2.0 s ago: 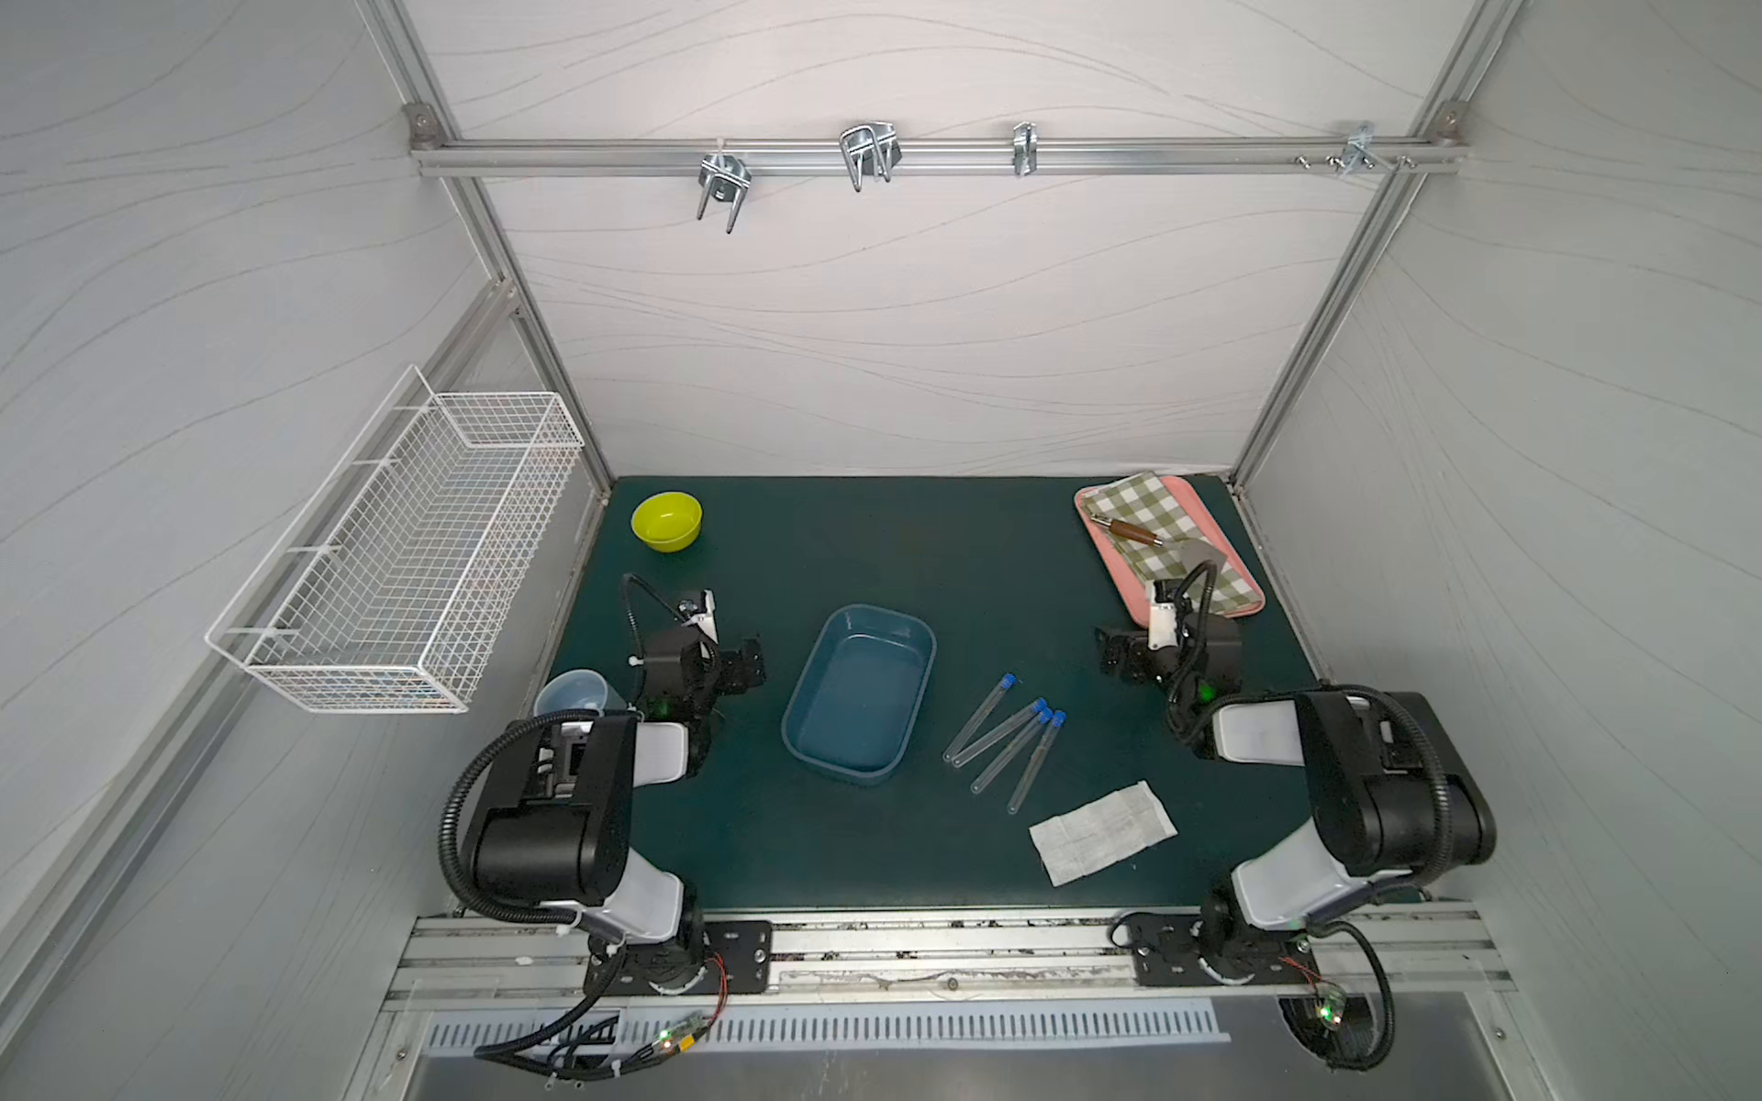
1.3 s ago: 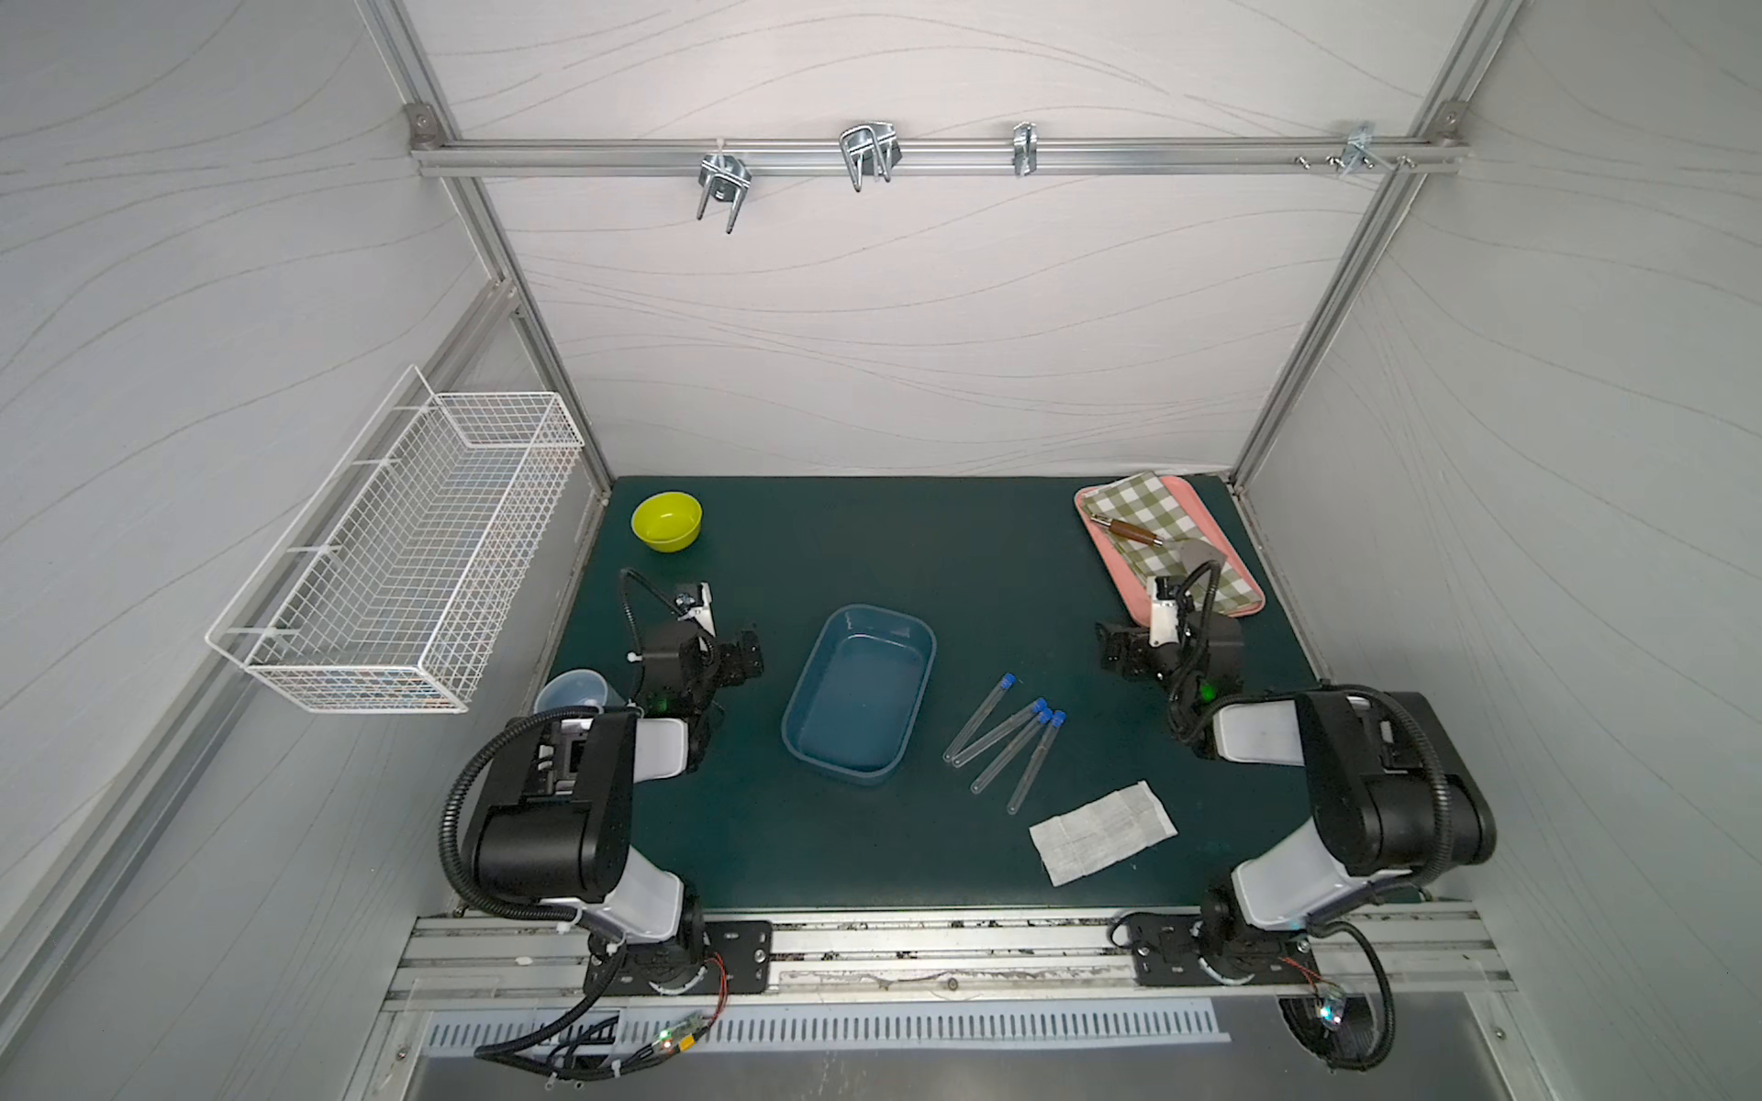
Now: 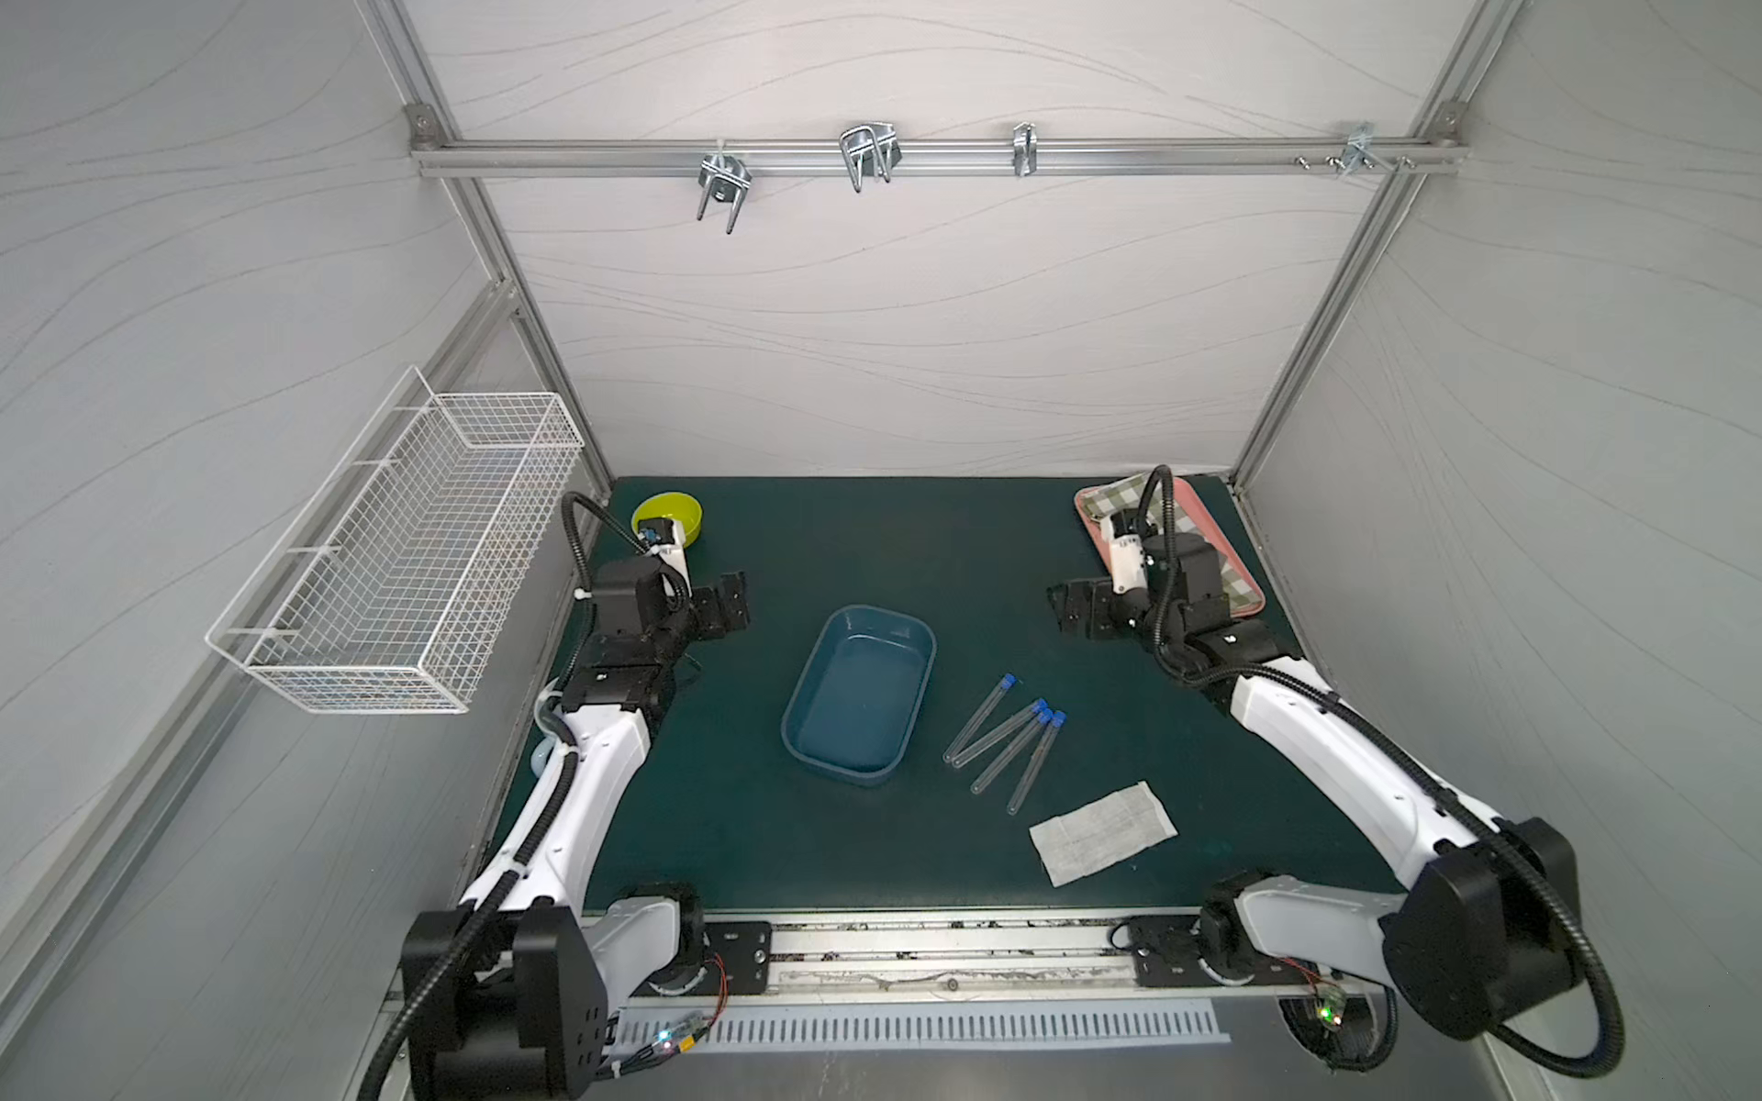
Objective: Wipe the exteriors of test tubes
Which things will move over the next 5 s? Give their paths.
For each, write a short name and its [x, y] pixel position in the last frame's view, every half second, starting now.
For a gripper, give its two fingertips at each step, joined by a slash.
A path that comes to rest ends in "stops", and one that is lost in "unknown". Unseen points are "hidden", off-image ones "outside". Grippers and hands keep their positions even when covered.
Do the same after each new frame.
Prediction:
blue-capped test tube: [1035, 762] [1035, 762] [1035, 762] [1035, 762] [1035, 762] [1035, 762] [1038, 764] [1049, 764] [1047, 717] [1040, 672] [1013, 641]
left gripper: [749, 619]/[743, 578] [788, 662]/[790, 612] [808, 705]/[811, 653] [818, 709]/[824, 656] [821, 717]/[831, 665] [823, 726]/[838, 673] [824, 736]/[843, 680] [828, 741]/[848, 684] [841, 749]/[870, 694] [867, 754]/[901, 708] [922, 746]/[948, 707]
right gripper: [1057, 628]/[1049, 589] [1069, 688]/[1067, 655] [1071, 691]/[1075, 658] [1054, 724]/[1063, 697] [1048, 727]/[1063, 719] [1043, 729]/[1063, 737] [1044, 729]/[1062, 734] [1049, 723]/[1060, 725] [1052, 678]/[1058, 672] [1048, 633]/[1051, 622] [1019, 599]/[1021, 588]

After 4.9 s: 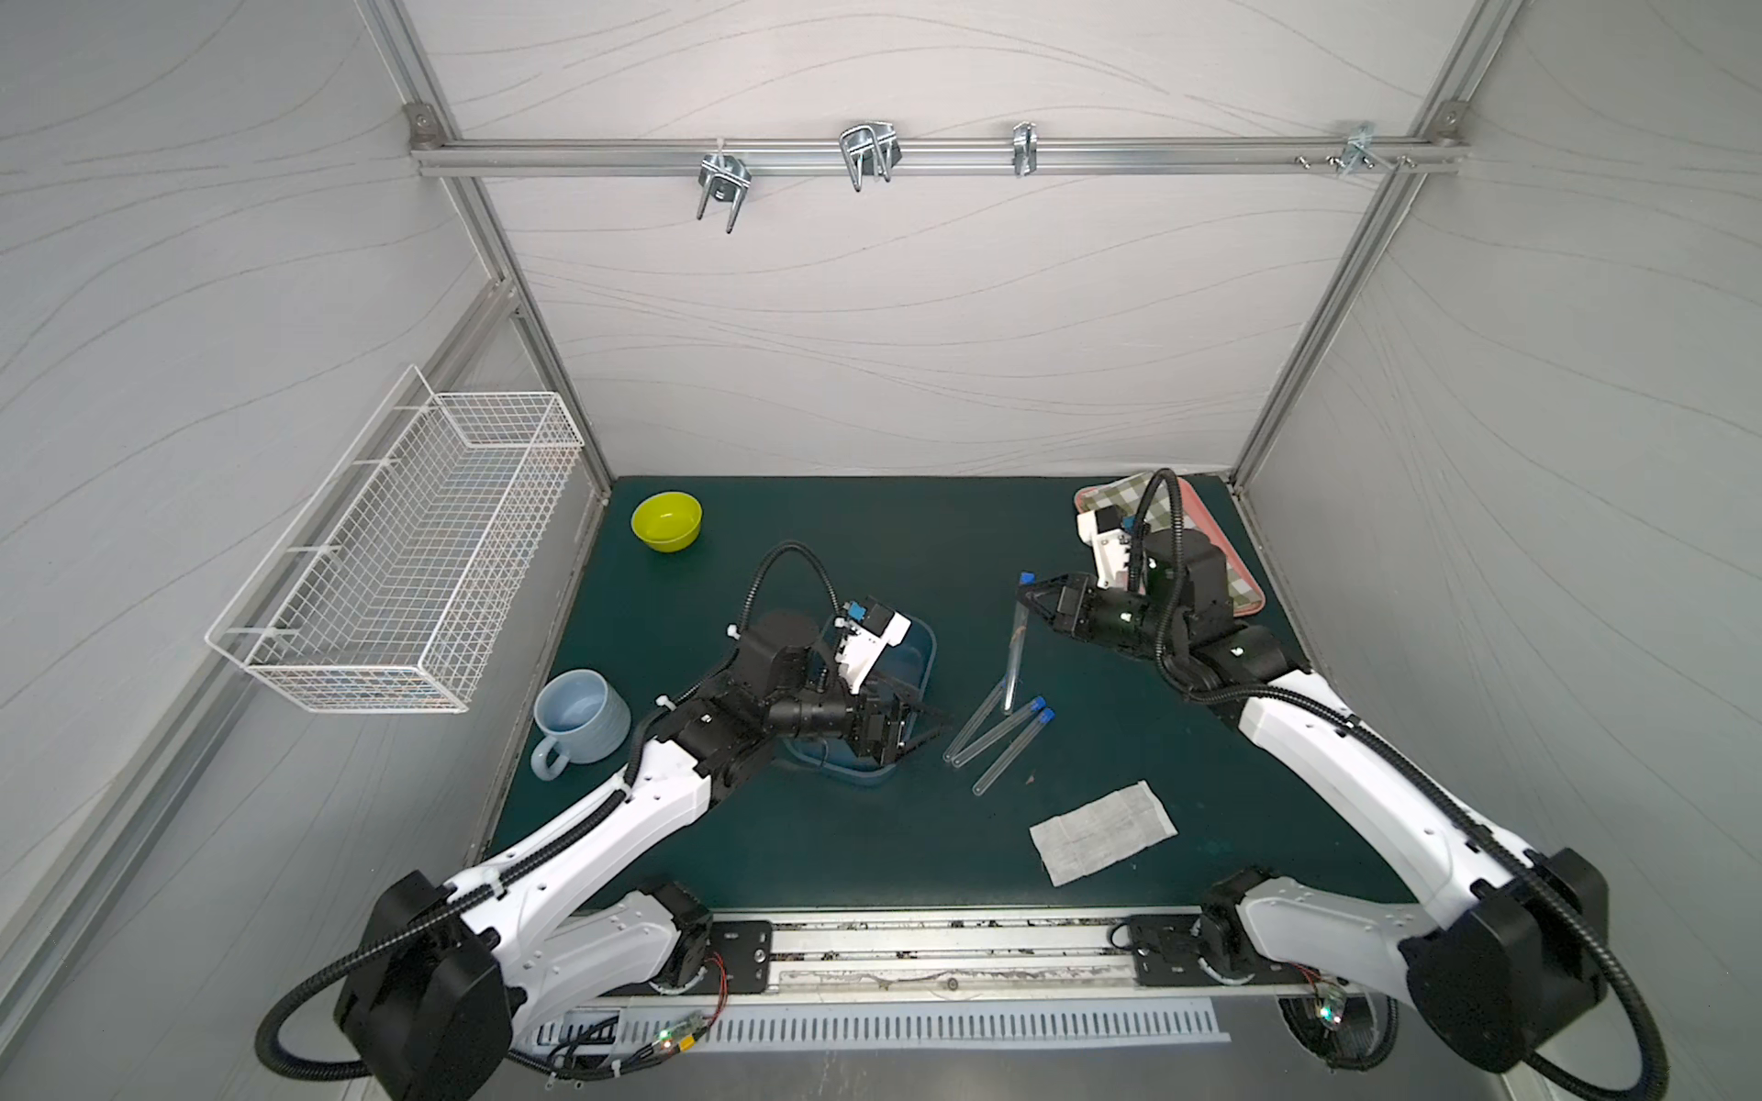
blue-capped test tube: [1016, 641] [1002, 639] [995, 640] [988, 641] [981, 643] [954, 621] [927, 608] [921, 611] [920, 611] [922, 613] [935, 623]
white wipe: [1101, 831] [1101, 831] [1101, 831] [1101, 831] [1101, 831] [1101, 831] [1101, 832] [1096, 836] [1085, 821] [1071, 718] [982, 621]
left gripper: [911, 751]/[939, 710] [964, 724]/[986, 694] [971, 716]/[986, 692] [978, 707]/[986, 691] [981, 700]/[984, 689] [954, 679]/[957, 668] [933, 666]/[936, 658] [926, 669]/[929, 660] [925, 669]/[928, 661] [929, 671]/[932, 663] [937, 678]/[940, 670]
right gripper: [1021, 600]/[1024, 589] [1008, 597]/[1010, 586] [1002, 601]/[1004, 590] [996, 604]/[999, 593] [996, 615]/[1001, 592] [1067, 646]/[1060, 608] [1047, 825]/[1063, 795] [1053, 850]/[1063, 829] [1059, 831]/[1063, 818] [1073, 724]/[1074, 713] [993, 631]/[993, 622]

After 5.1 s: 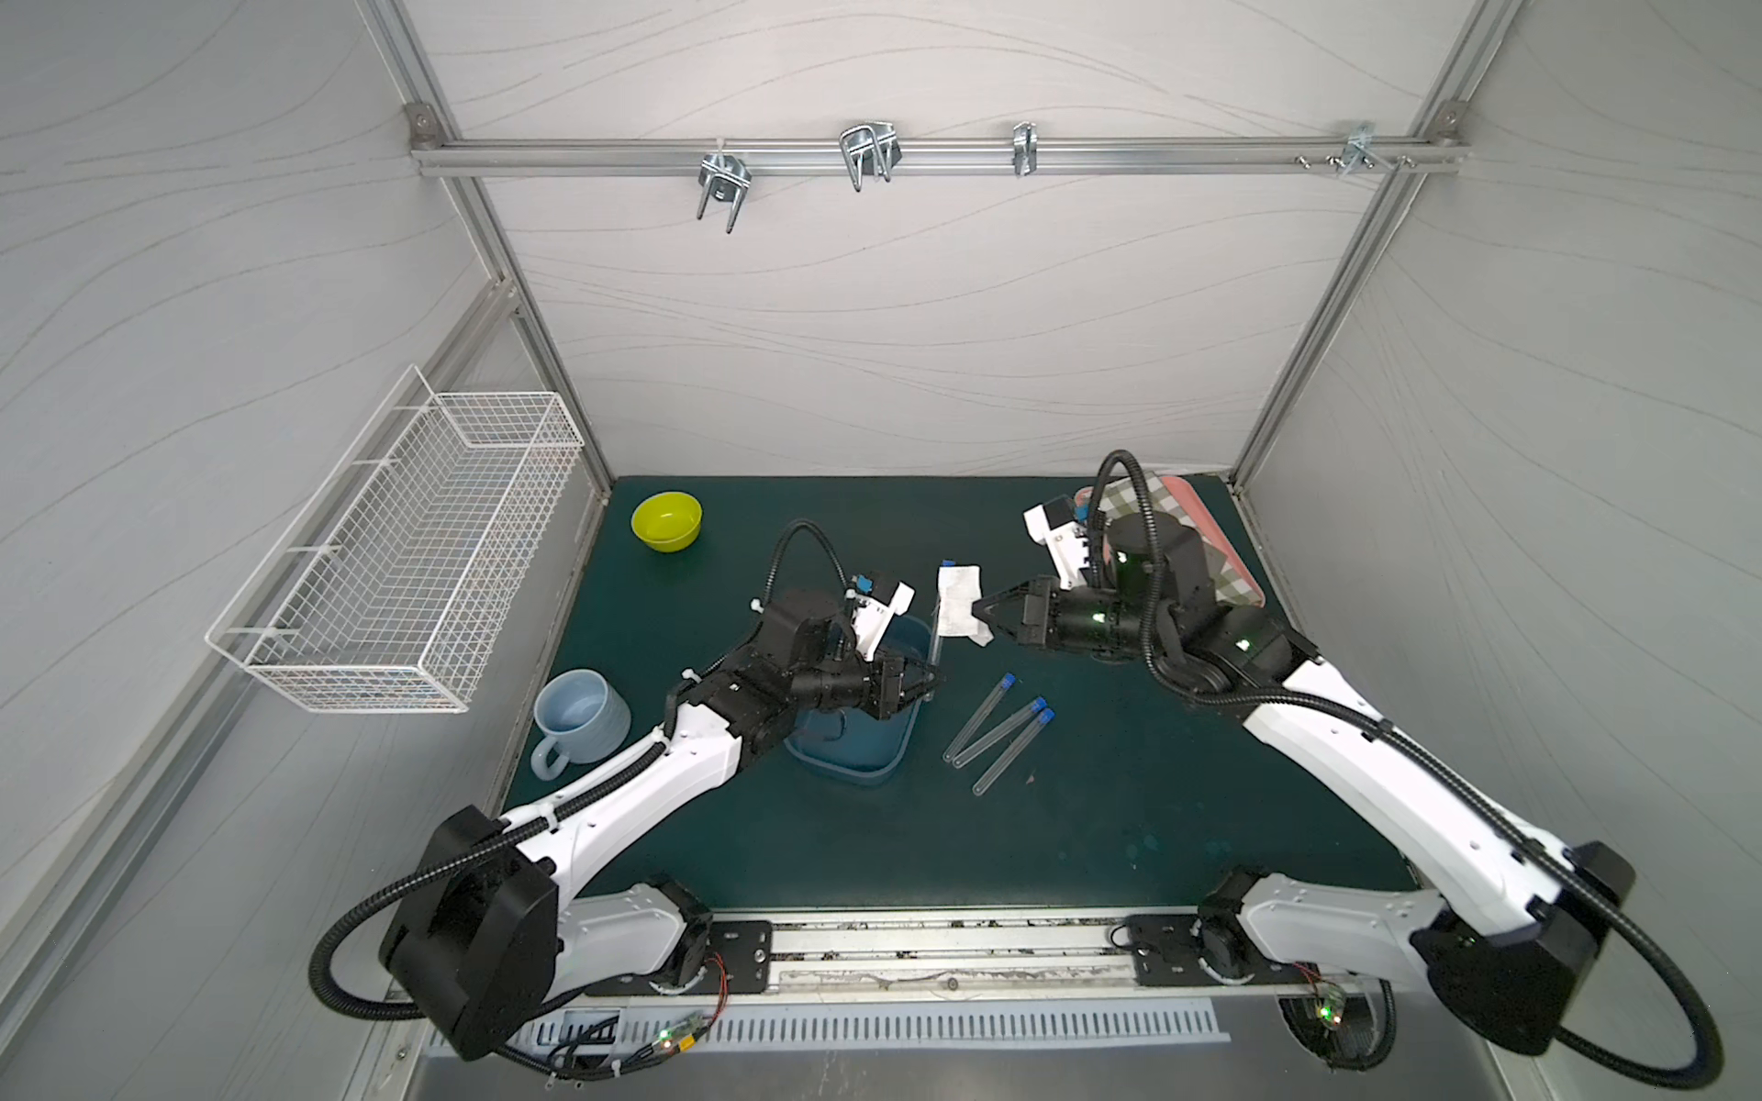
white wipe: [961, 603] [926, 620] [921, 622] [919, 620] [931, 619] [937, 623] [933, 626] [931, 619] [940, 578] [937, 602] [942, 606]
right gripper: [972, 614]/[972, 606] [928, 630]/[928, 620] [912, 630]/[912, 614] [910, 637]/[911, 611] [934, 634]/[939, 603] [949, 629]/[956, 604] [932, 633]/[939, 614] [922, 624]/[926, 610] [931, 581]/[934, 570] [921, 610]/[924, 597] [921, 619]/[923, 608]

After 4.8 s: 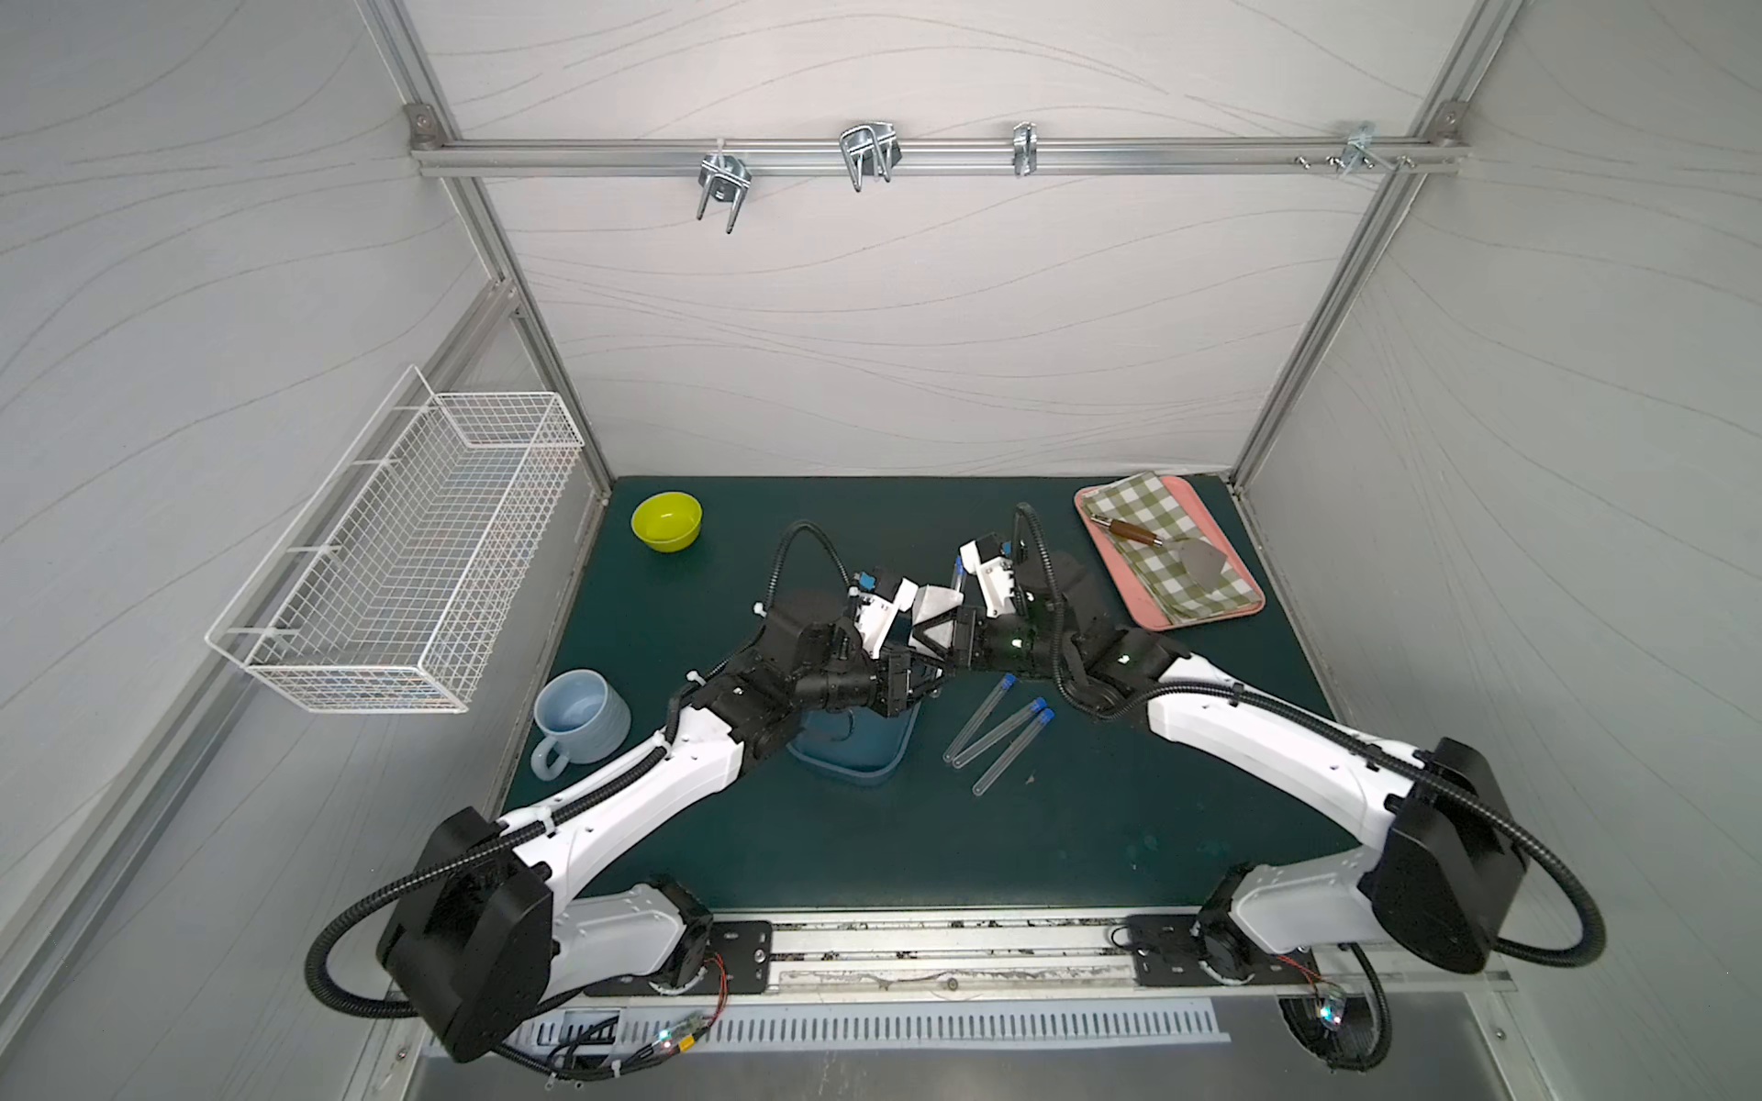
white wipe: [933, 622] [955, 581] [945, 603] [946, 612] [947, 617] [942, 625] [931, 625] [941, 588] [946, 571] [929, 620] [936, 595]
right gripper: [914, 633]/[917, 622] [931, 597]/[933, 586] [922, 620]/[927, 601] [926, 620]/[932, 599] [939, 610]/[946, 590] [958, 606]/[969, 584] [922, 639]/[928, 625] [931, 599]/[935, 588] [934, 581]/[936, 572] [914, 634]/[917, 624] [922, 609]/[925, 599]

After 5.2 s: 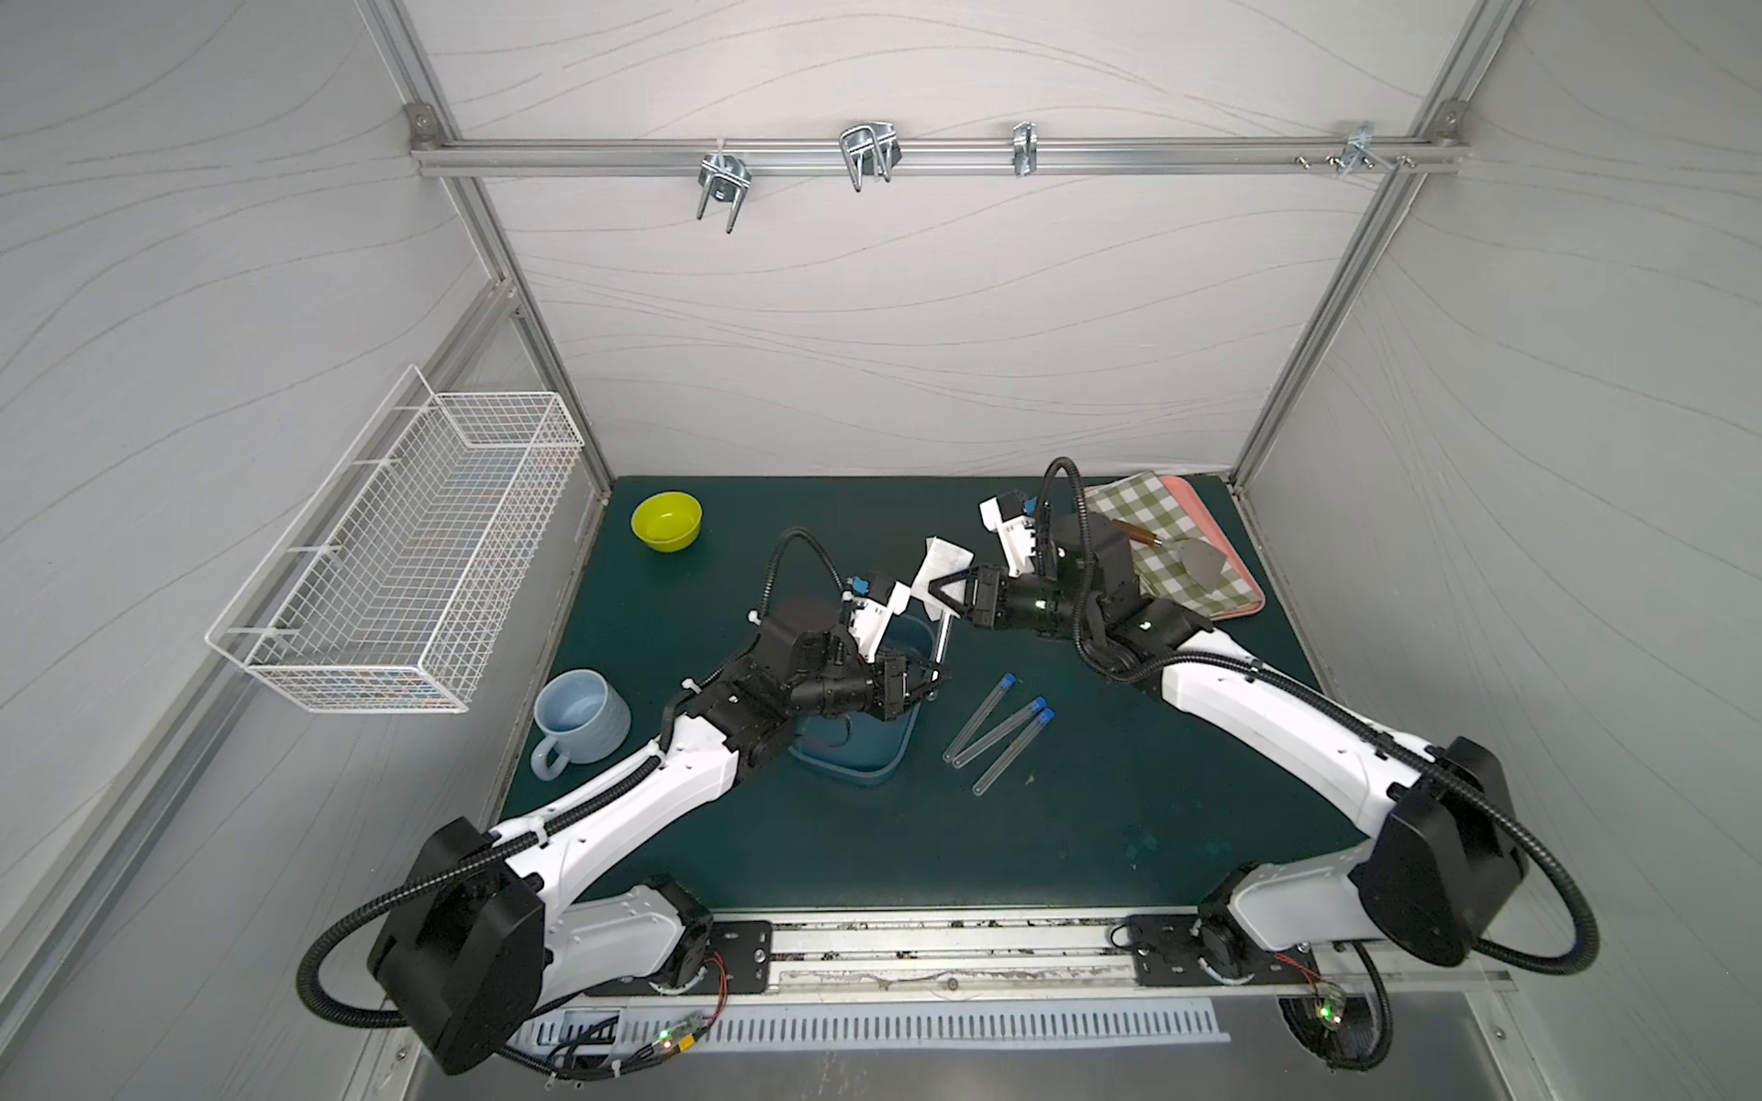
blue-capped test tube: [947, 625] [942, 628] [944, 625] [942, 627] [940, 625] [939, 625] [939, 625] [950, 611] [955, 625] [951, 650] [946, 675]
white wipe: [942, 575] [928, 628] [940, 586] [928, 614] [932, 591] [925, 621] [925, 625] [933, 611] [939, 628] [931, 652] [923, 676]
left gripper: [942, 680]/[944, 672] [939, 685]/[942, 677] [939, 681]/[942, 673] [939, 684]/[942, 676] [938, 681]/[940, 673] [936, 683]/[939, 674] [936, 683]/[939, 674] [944, 677]/[944, 658] [886, 677]/[908, 641] [907, 658]/[920, 631] [928, 638]/[931, 621]
right gripper: [928, 589]/[931, 578] [911, 647]/[914, 636] [929, 601]/[929, 590] [914, 632]/[916, 621] [918, 607]/[918, 599] [911, 640]/[911, 632] [911, 644]/[911, 636] [920, 628]/[920, 619] [928, 644]/[928, 636] [921, 669]/[921, 660] [914, 695]/[914, 684]

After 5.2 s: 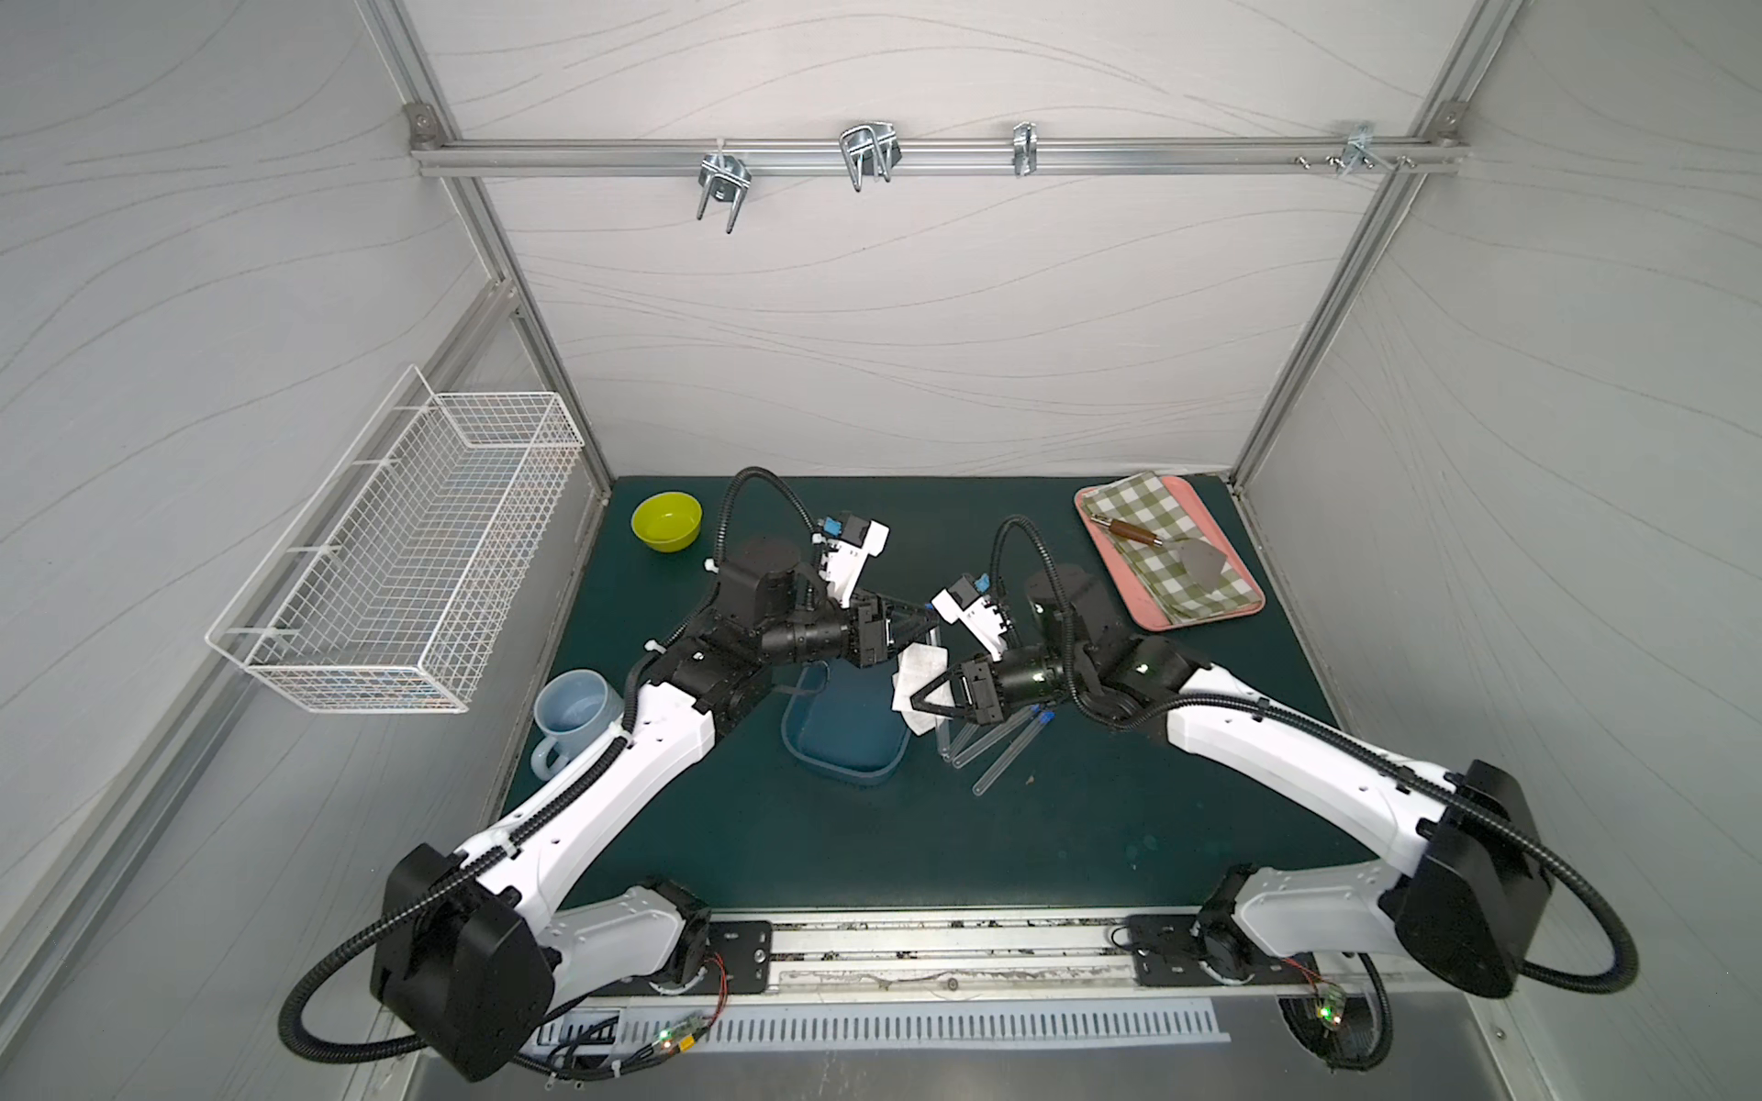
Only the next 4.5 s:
right gripper: [911, 705]/[911, 694] [911, 684]/[911, 673] [911, 663]/[911, 652] [912, 672]/[912, 661] [908, 694]/[908, 683] [904, 698]/[904, 687] [902, 700]/[903, 686] [914, 688]/[917, 664] [924, 674]/[927, 656] [921, 672]/[923, 657]

